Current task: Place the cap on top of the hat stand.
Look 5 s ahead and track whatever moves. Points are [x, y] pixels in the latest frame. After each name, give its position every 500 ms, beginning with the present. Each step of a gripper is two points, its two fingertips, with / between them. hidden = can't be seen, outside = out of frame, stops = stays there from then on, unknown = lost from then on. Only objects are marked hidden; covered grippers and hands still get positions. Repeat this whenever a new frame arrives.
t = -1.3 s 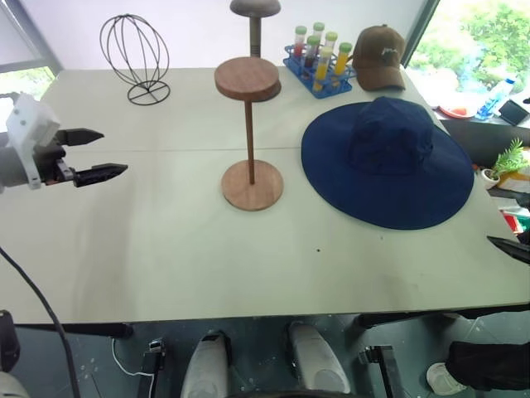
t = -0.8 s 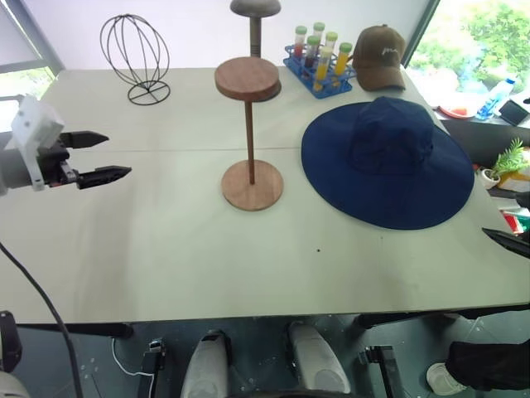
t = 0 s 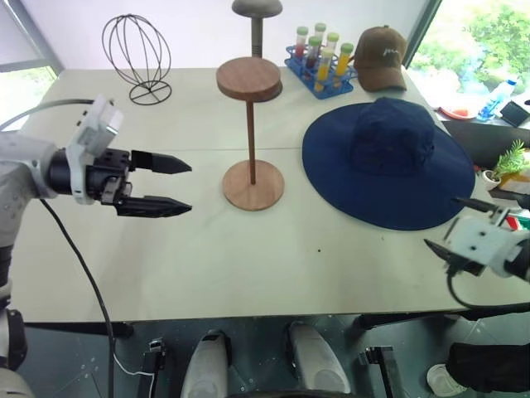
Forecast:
navy wide-brim hat: [388, 163] [384, 162] [380, 160] [376, 157] [374, 155] [364, 95] [310, 48] [236, 37] [230, 73] [237, 106] [240, 125]
left gripper: [192, 169]/[192, 207] [195, 170]/[196, 209] [194, 168]/[198, 208] [193, 165]/[198, 205] [190, 161]/[197, 200] [170, 141]/[183, 179] [142, 124]/[161, 162] [104, 119]/[129, 153] [71, 103]/[97, 132] [70, 95]/[94, 124] [74, 104]/[96, 136]
right gripper: [424, 240]/[452, 199] [396, 233]/[419, 196] [370, 216]/[391, 183] [361, 199]/[376, 176] [363, 186]/[370, 176] [382, 105]/[385, 100] outside outside [313, 27]/[313, 19] [305, 122]/[305, 115] [302, 160]/[303, 148]

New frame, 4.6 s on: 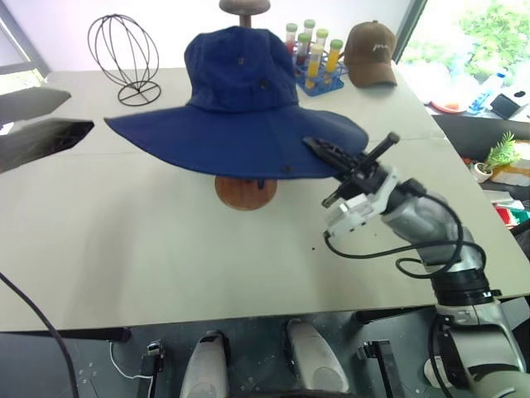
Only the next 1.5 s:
navy wide-brim hat: [238, 112] [240, 128] [241, 144] [243, 154]
left gripper: [71, 95]/[94, 124] [74, 107]/[97, 139] [78, 119]/[99, 154] [79, 126]/[101, 161]
right gripper: [303, 145]/[303, 139] [302, 164]/[302, 150] [301, 183]/[302, 160] [303, 207]/[306, 174]

